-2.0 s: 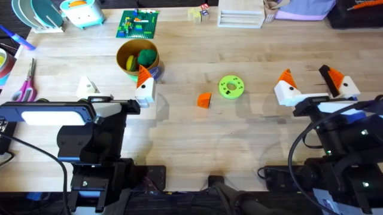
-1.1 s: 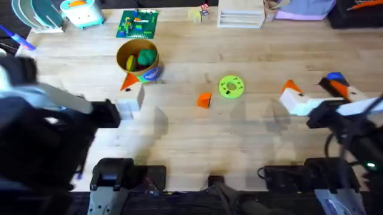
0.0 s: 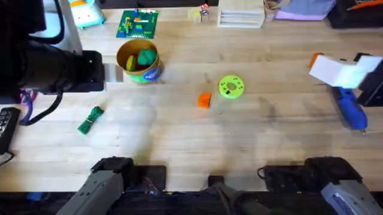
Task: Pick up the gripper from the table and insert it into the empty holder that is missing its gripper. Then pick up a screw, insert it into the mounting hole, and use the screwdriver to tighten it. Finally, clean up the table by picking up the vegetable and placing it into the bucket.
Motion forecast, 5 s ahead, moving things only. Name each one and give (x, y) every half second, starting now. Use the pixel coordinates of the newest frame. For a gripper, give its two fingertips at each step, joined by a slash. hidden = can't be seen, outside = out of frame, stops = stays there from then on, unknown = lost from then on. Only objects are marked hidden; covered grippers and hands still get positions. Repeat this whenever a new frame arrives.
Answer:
left gripper: (57, 67)/(121, 68) (67, 56)/(132, 55) (83, 36)/(148, 37) (96, 8)/(168, 6) (134, 15)/(197, 41) (137, 48)/(194, 70) (136, 67)/(191, 86) (139, 70)/(192, 89) (142, 73)/(193, 91) (152, 77)/(200, 104) (164, 82)/(208, 118)
right gripper: (316, 54)/(357, 55) (316, 54)/(357, 55) (316, 54)/(357, 55) (316, 54)/(357, 55) (316, 54)/(357, 55) (316, 54)/(357, 55) (316, 54)/(357, 55) (316, 54)/(357, 55) (316, 54)/(357, 55) (300, 63)/(337, 60) (280, 74)/(312, 66)

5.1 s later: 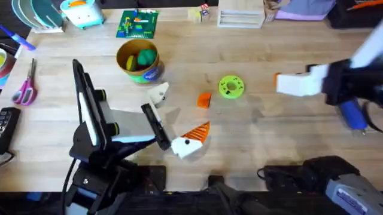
orange gripper finger: (204, 100) (204, 100) (204, 100) (204, 101) (205, 97) (220, 75) (231, 58) (190, 85) (180, 86) (178, 85) (183, 95)
right gripper: (276, 76)/(307, 67) (217, 97)/(236, 73) (200, 104)/(214, 83) (199, 102)/(207, 91) (205, 95)/(208, 90) (225, 71)/(227, 69) (241, 55)/(242, 59) (200, 82)/(202, 87) (190, 83)/(192, 88) (189, 83)/(191, 88) (194, 90)/(196, 95)

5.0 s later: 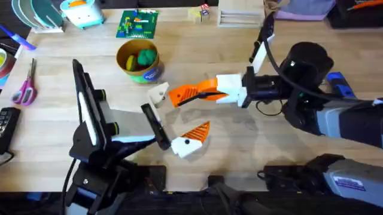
orange gripper finger: (183, 95) (182, 94) (179, 92) (175, 91) (169, 90) (163, 89) (163, 89) (170, 93) stops
left gripper: (168, 82)/(209, 121) (168, 82)/(209, 121) (167, 82)/(209, 121) (165, 82)/(208, 118) (162, 80)/(206, 114) (158, 78)/(203, 109) (158, 78)/(204, 110) (165, 82)/(208, 118) (167, 82)/(209, 120) stops
right gripper: (194, 90)/(196, 95) (193, 89)/(195, 94) (190, 88)/(192, 93) (185, 86)/(187, 92) (176, 83)/(179, 89) (168, 80)/(171, 87) (169, 80)/(171, 87) (169, 78)/(174, 89) (168, 78)/(174, 89) (170, 78)/(175, 90) (175, 78)/(181, 90)

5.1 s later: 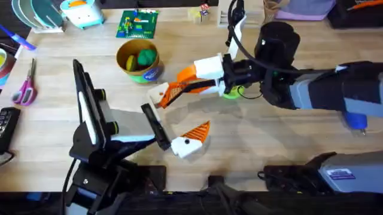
orange gripper finger: (171, 94) (171, 94) (168, 91) (163, 88) (157, 84) (155, 85) (153, 85) (153, 85) (154, 86) (156, 87) (163, 88)
left gripper: (168, 82)/(209, 121) (168, 82)/(209, 121) (163, 80)/(207, 115) (157, 78)/(203, 108) (168, 75)/(199, 102) (166, 76)/(198, 100) (165, 76)/(198, 98) (165, 77)/(198, 97) (167, 78)/(198, 98) (170, 80)/(199, 99) (179, 82)/(202, 105)
right gripper: (177, 78)/(183, 90) (178, 82)/(181, 89) (175, 79)/(177, 85) (170, 75)/(172, 81) (163, 72)/(166, 78) (161, 73)/(164, 80) (159, 73)/(162, 81) (159, 73)/(162, 82) (157, 74)/(163, 84) (159, 71)/(168, 82) (177, 57)/(190, 70)

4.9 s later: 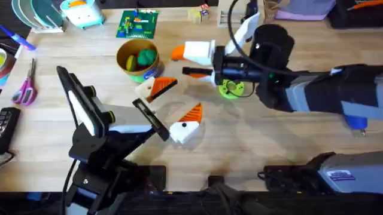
orange gripper finger: (161, 87) (170, 93) stops
left gripper: (177, 81)/(201, 102) (187, 89)/(208, 115) stops
right gripper: (171, 57)/(183, 70) (202, 59)/(218, 70) (223, 97)/(235, 76) (221, 99)/(233, 82) (223, 99)/(233, 86) (223, 97)/(232, 87) (224, 96)/(232, 88) (224, 96)/(231, 89) (226, 94)/(230, 90) (226, 83)/(228, 81) (209, 63)/(211, 60)

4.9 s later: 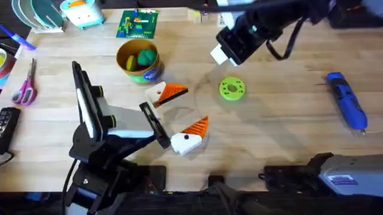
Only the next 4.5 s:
right gripper: (219, 59)/(221, 56) (168, 79)/(171, 77) (158, 89)/(160, 86) (157, 92)/(159, 90) (158, 94)/(160, 91) (159, 95)/(161, 93) (156, 97)/(164, 87) (154, 99)/(167, 81) (191, 113)/(204, 87) (228, 127)/(240, 93)

